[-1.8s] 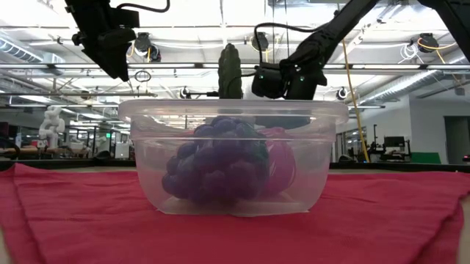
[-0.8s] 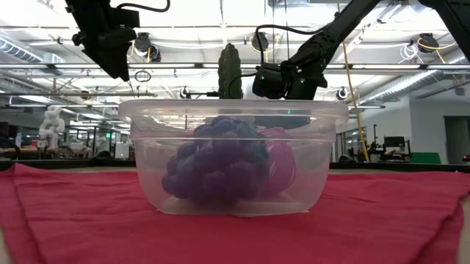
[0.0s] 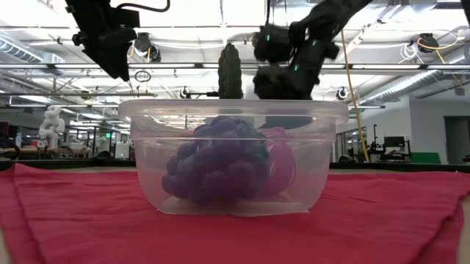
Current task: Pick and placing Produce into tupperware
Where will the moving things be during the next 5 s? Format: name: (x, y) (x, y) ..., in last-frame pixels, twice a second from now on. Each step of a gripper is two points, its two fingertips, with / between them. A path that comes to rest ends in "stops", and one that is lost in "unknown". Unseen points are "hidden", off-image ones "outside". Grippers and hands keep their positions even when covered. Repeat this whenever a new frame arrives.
robot's left gripper: (118, 78)/(128, 81) (118, 78)/(129, 81) (117, 79)/(128, 81) (117, 79)/(128, 81) (117, 79)/(128, 81) (117, 79)/(128, 81) (117, 79)/(128, 81) (117, 79)/(128, 82) (119, 76)/(127, 78) (126, 73)/(134, 74) (130, 72)/(138, 72)
robot's right gripper: (267, 136)/(274, 143) (245, 59)/(249, 83) (231, 65)/(235, 91) (254, 116)/(256, 130) (253, 115)/(255, 129) (253, 116)/(255, 130) (251, 112)/(251, 129) (257, 96)/(254, 103) (299, 123)/(295, 119) (315, 157)/(305, 151) (290, 157)/(281, 150)

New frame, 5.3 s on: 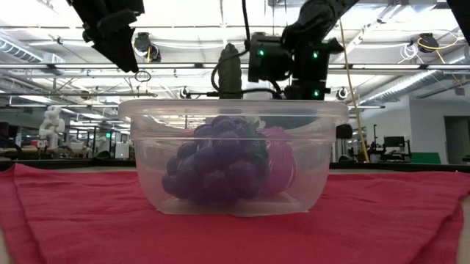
small red-orange toy fruit: hidden hidden hidden hidden hidden hidden hidden (239, 83) (248, 121) (255, 111) (259, 109)
robot's right gripper: (301, 168)/(292, 161) (300, 177)/(290, 169) (300, 178)/(289, 170) (301, 179)/(290, 170) (300, 178)/(294, 173) (298, 174)/(293, 169) (288, 142)/(284, 138) (250, 89)/(244, 86) (249, 115)/(241, 113) (259, 111)/(251, 111) (260, 111)/(251, 111)

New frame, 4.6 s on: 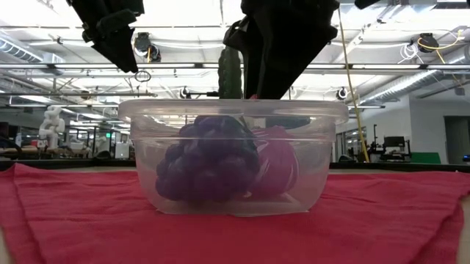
small red-orange toy fruit: (256, 109) (260, 109) (263, 109) (267, 109) hidden hidden hidden hidden hidden hidden hidden
robot's left gripper: (129, 72)/(137, 72) (129, 72)/(137, 72) (129, 72)/(137, 72) (129, 72)/(137, 72) (129, 72)/(137, 72) (129, 72)/(137, 72) (129, 72)/(137, 72) (147, 64)/(155, 61) (197, 84)/(199, 84) (217, 113)/(223, 112) (229, 138)/(236, 140)
robot's right gripper: (260, 111)/(251, 111) (260, 111)/(251, 111) (270, 112)/(259, 113) (271, 113)/(259, 113) (271, 113)/(257, 113) (284, 113)/(254, 112) (258, 69)/(242, 61) (292, 36)/(289, 36) outside (309, 9)/(308, 13) (314, 45)/(311, 45)

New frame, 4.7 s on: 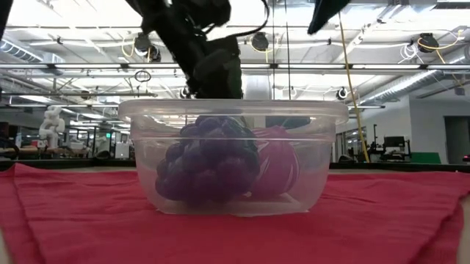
pink toy peach: hidden hidden hidden hidden hidden hidden hidden (187, 99) (180, 33) (202, 55) (213, 83)
robot's left gripper: (226, 115)/(232, 113) (230, 150)/(236, 153) (227, 153)/(234, 157) (227, 164)/(234, 168) (227, 170)/(234, 175) (228, 173)/(232, 175) (223, 165)/(226, 167) (190, 110)/(192, 108) (187, 40)/(185, 23) (213, 65)/(210, 47) (218, 95)/(217, 81)
robot's right gripper: (312, 31)/(310, 32) (312, 40)/(310, 41) (308, 27)/(307, 30) (308, 27)/(307, 30) (306, 26)/(306, 29) (304, 25)/(304, 28) (305, 25)/(304, 28) (303, 23)/(303, 26) (297, 20)/(297, 24) (293, 17)/(294, 21) (290, 15)/(292, 19)

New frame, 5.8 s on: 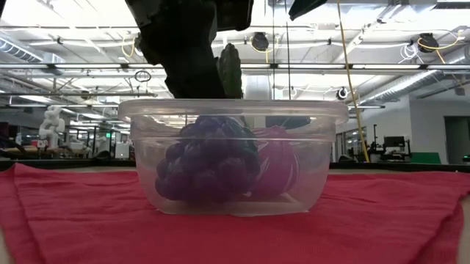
robot's left gripper: (224, 122)/(223, 111) (222, 95)/(220, 79) (172, 33)/(171, 21) (137, 67)/(130, 50) (150, 92)/(146, 81) (149, 98)/(145, 87) (148, 92)/(144, 82) (133, 74)/(123, 62) (109, 43)/(96, 29) (108, 62)/(96, 51) (102, 69)/(87, 55)
robot's right gripper: (291, 15)/(292, 19) (291, 15)/(292, 18) outside/(316, 6) (350, 21)/(344, 35) (351, 48)/(348, 59) (371, 39)/(366, 52) (371, 47)/(366, 59) (366, 58)/(361, 69) (366, 49)/(361, 58) (366, 40)/(361, 49) (365, 62)/(360, 70)

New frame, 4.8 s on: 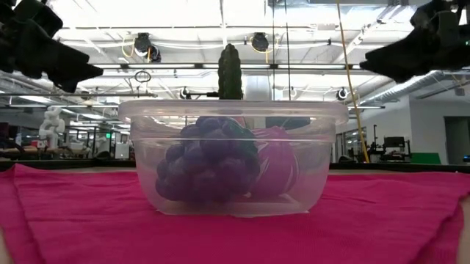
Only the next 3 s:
robot's left gripper: (103, 69)/(88, 56) (100, 62)/(82, 47) (91, 54)/(69, 32) stops
robot's right gripper: (366, 53)/(361, 62) (372, 67)/(362, 75) (384, 56)/(367, 68) (383, 52)/(367, 65) stops

